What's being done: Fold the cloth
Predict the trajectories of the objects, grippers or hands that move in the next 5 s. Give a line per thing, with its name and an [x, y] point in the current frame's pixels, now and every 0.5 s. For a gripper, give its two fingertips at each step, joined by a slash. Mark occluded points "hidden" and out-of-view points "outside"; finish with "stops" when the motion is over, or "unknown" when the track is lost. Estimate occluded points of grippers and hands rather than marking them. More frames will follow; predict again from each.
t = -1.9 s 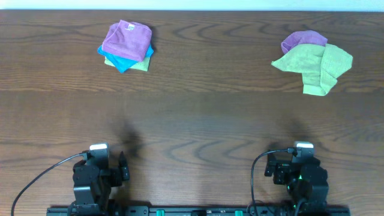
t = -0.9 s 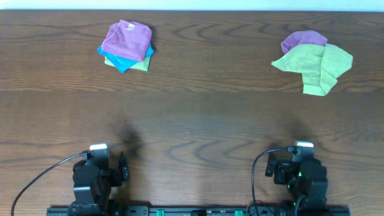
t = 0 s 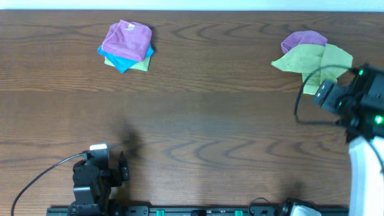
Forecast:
light green cloth: [315, 65] [315, 65] [315, 65] [315, 65] [315, 65] [313, 65] [307, 65] [276, 76] [212, 72] [202, 90] [194, 105]
robot's right gripper: [323, 88]/[356, 104] [349, 64]/[380, 82] [337, 64]/[364, 79] [324, 71]/[349, 85] [319, 72]/[336, 81] [327, 77]/[327, 77] [331, 65]/[331, 65] [299, 59]/[299, 59] [218, 61]/[218, 61] [198, 80]/[200, 80] [229, 70]/[258, 66]

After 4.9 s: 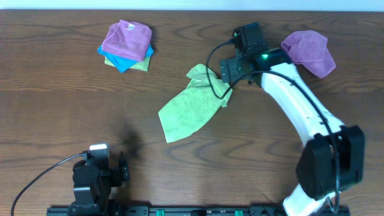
light green cloth: [194, 105] [194, 105] [194, 105] [194, 105] [195, 105] [208, 111] [221, 118] [223, 119] [223, 119] [224, 119] [226, 118]
robot's right gripper: [226, 70]/[254, 64] [225, 98]/[248, 86] [223, 116]/[240, 104] [221, 107]/[234, 97] [227, 104]/[227, 104] [236, 97]/[236, 97] [250, 102]/[268, 96] [249, 122]/[270, 119] [221, 127]/[241, 120] [229, 129]/[247, 118] [238, 123]/[254, 112]

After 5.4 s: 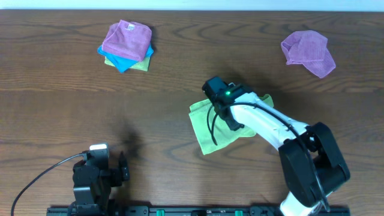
light green cloth: [227, 118] [229, 118] [229, 118] [229, 118] [229, 118] [229, 119] [231, 122] [234, 127] [237, 130] stops
robot's left gripper: [87, 159]/[118, 154] [87, 159]/[118, 154] [87, 159]/[118, 154] [87, 159]/[118, 154] [87, 159]/[118, 154] [87, 159]/[118, 154] [87, 159]/[118, 154] [86, 160]/[116, 154] [89, 158]/[119, 153] [110, 147]/[137, 144] [119, 136]/[144, 132]
robot's right gripper: [241, 119]/[255, 110] [258, 112]/[258, 111] [242, 123]/[256, 113] [245, 120]/[259, 110] [247, 123]/[258, 114] [257, 117]/[257, 117] [274, 127]/[274, 127] [274, 140]/[274, 140] [272, 142]/[273, 142] [271, 134]/[291, 139] [292, 128]/[309, 139]

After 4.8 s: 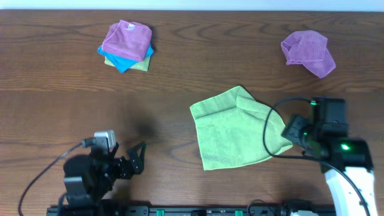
robot's left gripper: [115, 143]/[141, 140] [129, 128]/[152, 117] [156, 133]/[176, 121] [175, 136]/[194, 124] [188, 148]/[207, 134] [197, 157]/[216, 144] [199, 160]/[219, 147] [202, 163]/[220, 148] [207, 162]/[223, 149] [218, 150]/[218, 149] [202, 131]/[203, 131]
robot's right gripper: [288, 124]/[307, 134] [287, 129]/[301, 141] [290, 129]/[303, 141] [290, 128]/[303, 141] [290, 126]/[303, 138] [289, 125]/[302, 137] [290, 125]/[303, 137] [290, 124]/[303, 137] [289, 124]/[301, 136] [288, 126]/[300, 138] [284, 125]/[296, 138]

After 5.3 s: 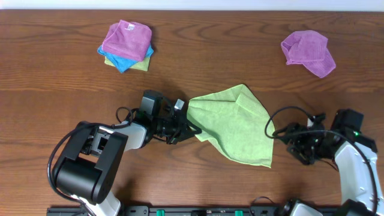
light green cloth: [235, 124] [235, 124] [235, 123] [235, 109] [231, 79] [225, 51] [216, 57] [210, 80] [209, 100] [210, 116] [210, 107]
robot's left gripper: [202, 131]/[202, 131] [202, 131]/[202, 131] [203, 132]/[203, 132] [211, 103]/[211, 102] [201, 54]/[201, 53] [188, 22]/[188, 22] [175, 57]/[175, 57] [173, 96]/[173, 95] [174, 126]/[174, 126] [173, 148]/[173, 148] [175, 119]/[175, 119]
robot's right gripper: [274, 134]/[286, 148] [257, 156]/[267, 168] [263, 156]/[264, 157] [273, 130]/[273, 130] [279, 70]/[279, 70] [278, 31]/[278, 31] [265, 57]/[265, 57] [260, 90]/[260, 90] [257, 126]/[257, 126] [256, 144]/[256, 144] [259, 115]/[259, 115]

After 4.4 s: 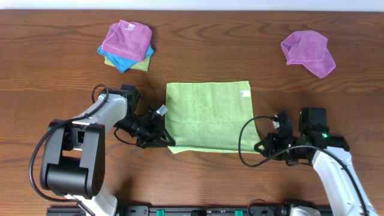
light green cloth: [210, 118] [210, 108] [209, 101] [208, 98] stops
robot's left gripper: [173, 149]/[173, 149] [175, 124]/[175, 124] [171, 99]/[171, 98] [171, 86]/[171, 86] [171, 86]/[171, 86] [167, 87]/[170, 84] [155, 85]/[166, 74] [170, 70]/[173, 67] [176, 89]/[180, 87] [169, 90]/[173, 89] [171, 92]/[175, 91]
robot's right gripper: [255, 147]/[255, 147] [259, 118]/[259, 118] [252, 103]/[252, 103] [251, 96]/[251, 96] [250, 93]/[250, 93] [246, 90]/[248, 90] [241, 92]/[256, 95] [247, 96]/[266, 105] [242, 100]/[258, 113] [240, 101]/[254, 116] [237, 100]/[250, 114]

